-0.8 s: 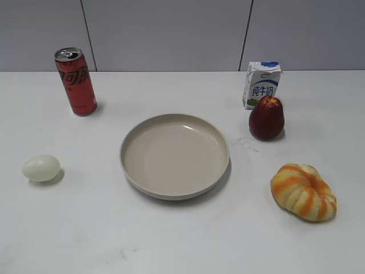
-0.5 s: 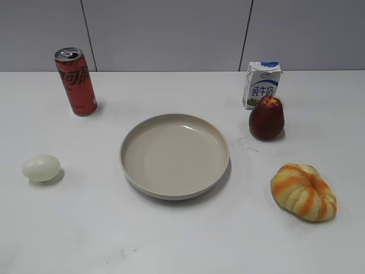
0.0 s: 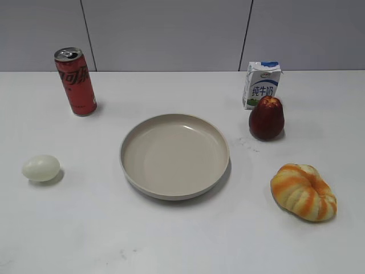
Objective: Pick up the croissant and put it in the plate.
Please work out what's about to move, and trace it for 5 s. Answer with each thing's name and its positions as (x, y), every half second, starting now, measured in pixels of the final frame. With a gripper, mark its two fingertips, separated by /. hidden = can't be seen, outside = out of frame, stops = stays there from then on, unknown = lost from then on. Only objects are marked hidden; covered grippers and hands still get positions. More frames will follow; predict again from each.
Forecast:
orange-striped croissant: (303, 192) (303, 192) (303, 192) (303, 192) (303, 192) (303, 193) (303, 194) (250, 167) (197, 140) (175, 138) (173, 147)
robot's right gripper: outside outside outside (318, 160)/(351, 156) (287, 187)/(318, 181) (279, 205)/(307, 198) (292, 202)/(302, 199) (261, 149)/(270, 144) (169, 120)/(177, 113) (157, 157)/(175, 139) (155, 162)/(177, 143)

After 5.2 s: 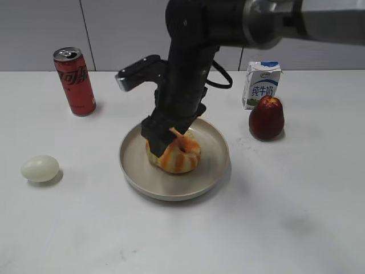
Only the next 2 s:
robot's right gripper: (156, 146)/(177, 129) (246, 58)/(275, 54) outside outside outside

